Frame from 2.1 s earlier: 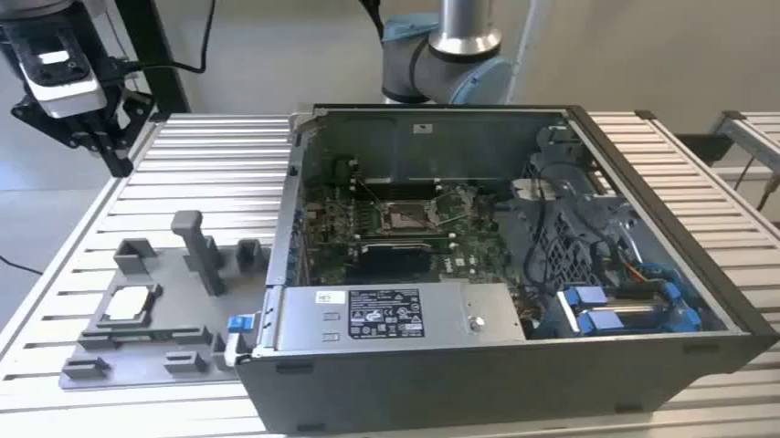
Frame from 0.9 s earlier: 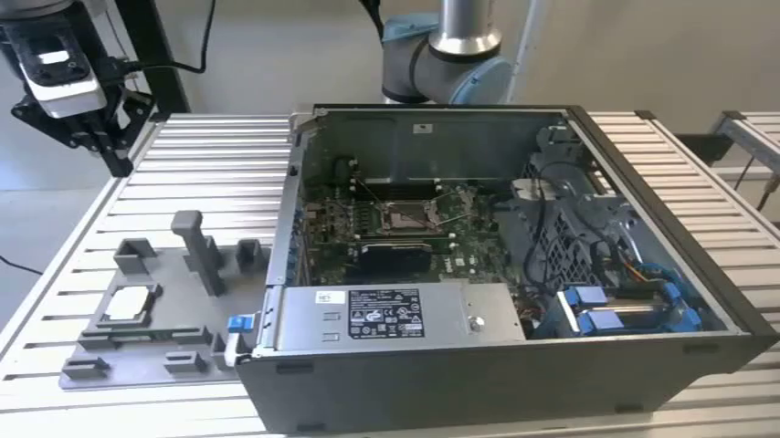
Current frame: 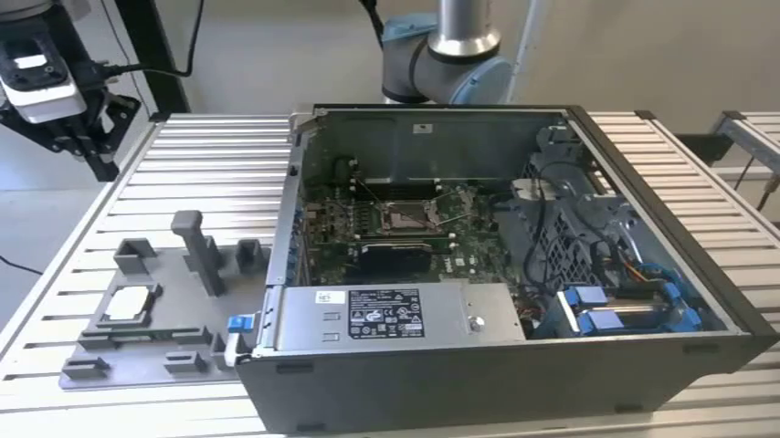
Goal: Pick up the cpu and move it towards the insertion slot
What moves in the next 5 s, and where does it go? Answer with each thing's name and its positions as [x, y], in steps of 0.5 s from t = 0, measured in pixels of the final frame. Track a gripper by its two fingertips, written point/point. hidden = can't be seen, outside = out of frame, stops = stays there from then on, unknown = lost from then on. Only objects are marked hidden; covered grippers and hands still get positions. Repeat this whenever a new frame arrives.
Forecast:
black two-finger gripper: [104, 179]/[113, 176] [92, 188]/[103, 186] [82, 196]/[94, 193] [77, 201]/[89, 198] [76, 202]/[88, 198] [73, 201]/[90, 199] [67, 201]/[95, 199] [54, 200]/[105, 197] [50, 200]/[107, 196] [49, 201]/[110, 198] [52, 206]/[112, 203]

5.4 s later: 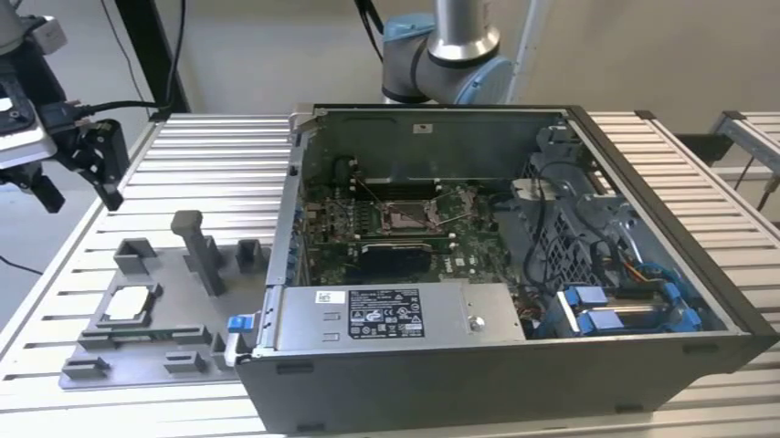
black two-finger gripper: [55, 209]/[115, 207] [60, 215]/[118, 213] [64, 220]/[121, 218] [66, 224]/[123, 222] [66, 225]/[123, 222] [67, 227]/[124, 224] [70, 230]/[126, 228] [72, 235]/[127, 233] [73, 242]/[129, 240] [75, 249]/[130, 247] [77, 256]/[132, 253]

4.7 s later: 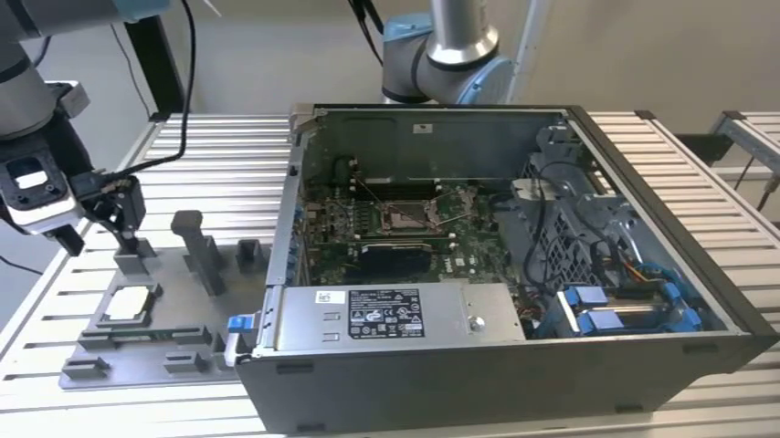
black two-finger gripper: [76, 252]/[130, 249] [78, 259]/[132, 256] [80, 266]/[135, 263] [83, 271]/[137, 268] [87, 276]/[140, 274] [89, 281]/[142, 278] [92, 285]/[144, 282] [95, 289]/[146, 286] [97, 294]/[148, 291] [99, 299]/[150, 296] [100, 303]/[151, 299]

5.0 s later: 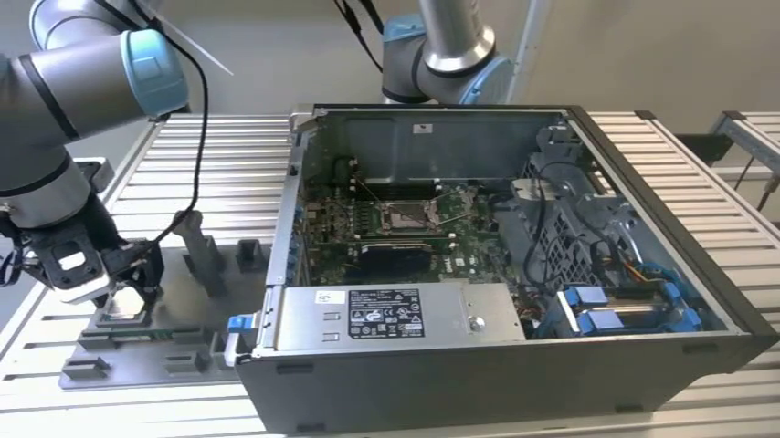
silver square CPU: [127, 303] [127, 303] [127, 303] [127, 303] [127, 303] [127, 303] [127, 303] [127, 303] [126, 302] [121, 298] [115, 292]

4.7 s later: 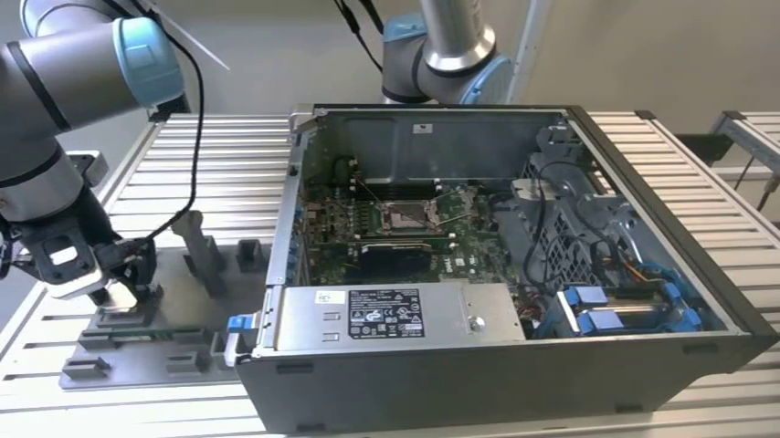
silver square CPU: [119, 297] [113, 289] [106, 282] [101, 275] [95, 268] [90, 261] [80, 249] [70, 235] [59, 222] [49, 210] [40, 199]
black two-finger gripper: [101, 299]/[143, 296] [95, 292]/[137, 289] [89, 285]/[132, 282] [83, 278]/[127, 274] [77, 270]/[122, 267] [71, 263]/[117, 259] [60, 251]/[108, 247] [49, 238]/[99, 234] [37, 224]/[90, 221] [27, 212]/[82, 209] [18, 201]/[75, 198]

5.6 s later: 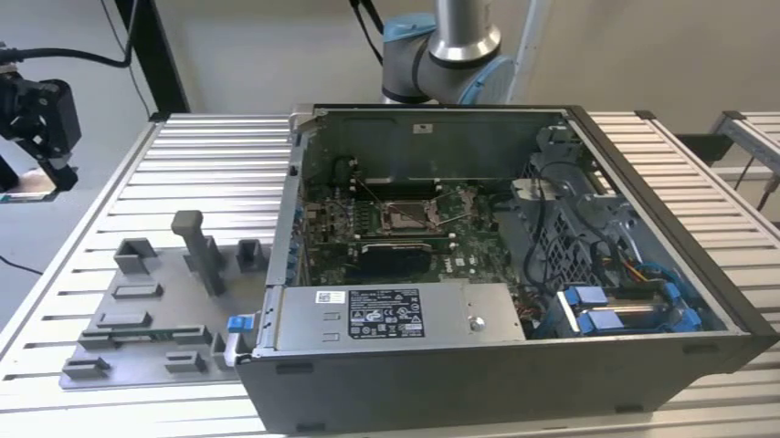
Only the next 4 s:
silver square CPU: [29, 186] [38, 186] [53, 186] [76, 185] [95, 184] [115, 183] [136, 183] [152, 183] [171, 182]
black two-finger gripper: [6, 187]/[66, 185] [14, 187]/[73, 185] [29, 187]/[87, 185] [52, 186]/[108, 184] [72, 186]/[127, 183] [92, 186]/[146, 183] [113, 185]/[167, 183] [129, 185]/[183, 183] [148, 184]/[201, 182]

